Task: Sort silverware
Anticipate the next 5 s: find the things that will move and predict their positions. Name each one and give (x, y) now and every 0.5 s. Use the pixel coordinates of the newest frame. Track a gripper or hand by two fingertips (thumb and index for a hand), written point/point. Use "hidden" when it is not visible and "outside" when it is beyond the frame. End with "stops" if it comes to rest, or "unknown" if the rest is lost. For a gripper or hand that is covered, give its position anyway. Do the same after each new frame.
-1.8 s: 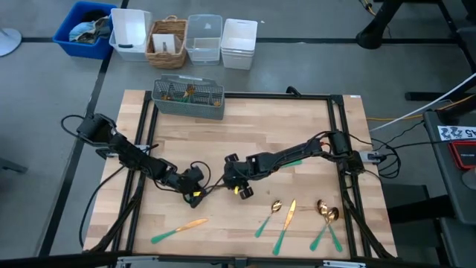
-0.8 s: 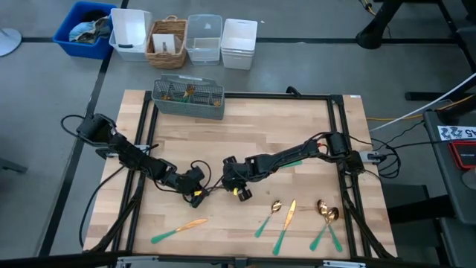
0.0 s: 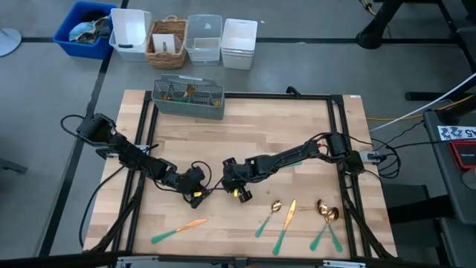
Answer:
green-handled gold knife: (213, 188) (213, 185) (217, 162) (217, 114) (219, 89) (215, 92) (214, 94) (212, 96) (210, 99) stops
human hand on the right: outside outside outside outside (245, 264)/(238, 262) (250, 257)/(232, 258) (250, 258)/(230, 260) (249, 260)/(227, 262) (248, 261)/(225, 264) outside outside
robot's left gripper: (209, 193)/(209, 194) (206, 191)/(206, 192) (192, 170)/(192, 170) (183, 161)/(183, 161) (183, 159)/(183, 159) (183, 158)/(183, 158) (183, 158)/(183, 158) (183, 158)/(183, 158) (188, 167)/(188, 167) (191, 208)/(191, 208) (177, 239)/(177, 239)
robot's right gripper: (228, 184)/(228, 184) (230, 179)/(229, 179) (230, 156)/(230, 156) (230, 104)/(230, 104) (236, 79)/(236, 79) (228, 82)/(228, 82) (221, 88)/(221, 88) (221, 90)/(218, 88) (225, 91)/(223, 87) (231, 134)/(230, 130) (236, 196)/(235, 192)

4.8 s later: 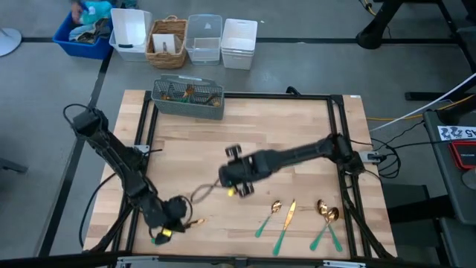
green-handled gold knife: (179, 230) (179, 229) (179, 227) (178, 226) (178, 226) (178, 226) (178, 226) (178, 224) (183, 217) (202, 195) (213, 183)
pile of cloths: (90, 28) (90, 26) (89, 23) (82, 19) (84, 19) (89, 21) stops
human hand on the left: (81, 14)/(77, 22) outside outside outside (79, 4)/(77, 9) outside outside outside outside outside outside
robot's left gripper: (184, 232)/(184, 232) (175, 234)/(175, 238) (176, 234)/(176, 238) (176, 232)/(176, 235) (174, 230)/(174, 230) (176, 227)/(176, 227) (176, 224)/(177, 229) (177, 223)/(177, 227) (184, 214)/(184, 215) (201, 192)/(201, 193) (212, 180)/(212, 181)
robot's right gripper: (232, 173)/(231, 168) (243, 223)/(241, 218) (244, 247)/(241, 242) (241, 244)/(239, 239) (242, 244)/(240, 239) (242, 244)/(240, 239) (242, 244)/(240, 239) (242, 244)/(240, 239) (239, 238)/(237, 233) (239, 205)/(237, 200) (240, 180)/(239, 176)

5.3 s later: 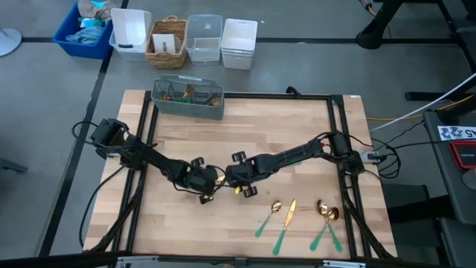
green-handled gold knife: (216, 181) (217, 182) (218, 183) (219, 185) (220, 187) (221, 189) (221, 191) (221, 191) (222, 191) (224, 191) (226, 191)
robot's left gripper: (212, 180)/(213, 182) (212, 178)/(212, 181) (211, 179)/(211, 180) (217, 186)/(217, 187) (220, 186)/(220, 187) (219, 185)/(219, 186) (215, 186)/(215, 187) (216, 194)/(216, 196) (216, 189)/(216, 195) (216, 190)/(216, 190) (220, 191)/(220, 192)
robot's right gripper: (238, 177)/(237, 173) (238, 177)/(237, 173) (238, 177)/(237, 173) (238, 183)/(237, 179) (239, 185)/(237, 181) (242, 182)/(240, 178) (264, 177)/(263, 173) (249, 182)/(249, 177) (242, 188)/(242, 183) (241, 188)/(240, 183) (240, 190)/(239, 186)

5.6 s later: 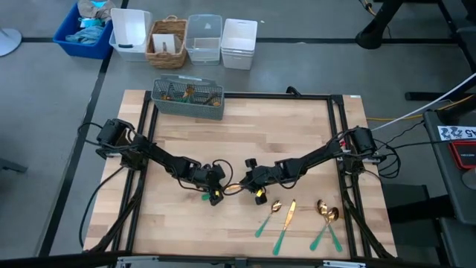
robot's left gripper: (223, 189)/(224, 189) (225, 185)/(226, 190) (227, 187)/(227, 193) (224, 185)/(225, 191) (224, 186)/(225, 191) (223, 189)/(223, 190) (225, 191)/(225, 191) (227, 191)/(227, 191) (227, 191)/(227, 193) (219, 189)/(219, 189) (210, 184)/(210, 185)
robot's right gripper: (241, 187)/(240, 183) (241, 187)/(240, 183) (241, 187)/(240, 183) (242, 187)/(241, 183) (244, 187)/(243, 183) (243, 187)/(242, 183) (243, 187)/(242, 183) (247, 190)/(245, 186) (244, 189)/(243, 185) (252, 188)/(250, 184) (262, 181)/(260, 177)

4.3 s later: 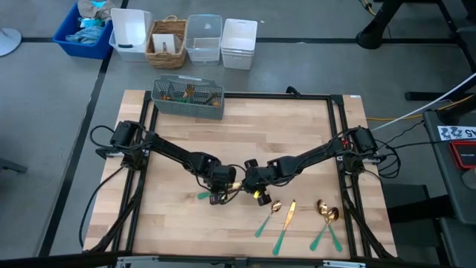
robot's right gripper: (247, 189)/(246, 185) (261, 183)/(260, 178) (259, 182)/(258, 178) (251, 183)/(250, 179) (251, 183)/(250, 179) (248, 184)/(247, 179) (248, 184)/(248, 179) (248, 184)/(248, 179) (257, 190)/(256, 186) (265, 188)/(264, 183) (261, 187)/(260, 183)

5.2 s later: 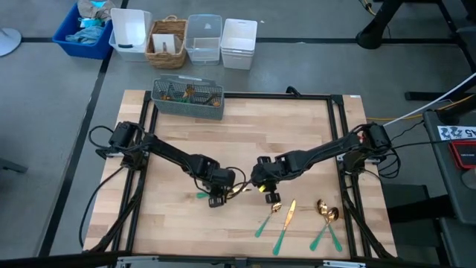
robot's right gripper: (259, 188)/(258, 184) (254, 189)/(253, 184) (253, 189)/(253, 184) (254, 190)/(253, 185) (255, 192)/(254, 187) (265, 187)/(264, 183) (257, 192)/(255, 187) (252, 196)/(251, 191) stops

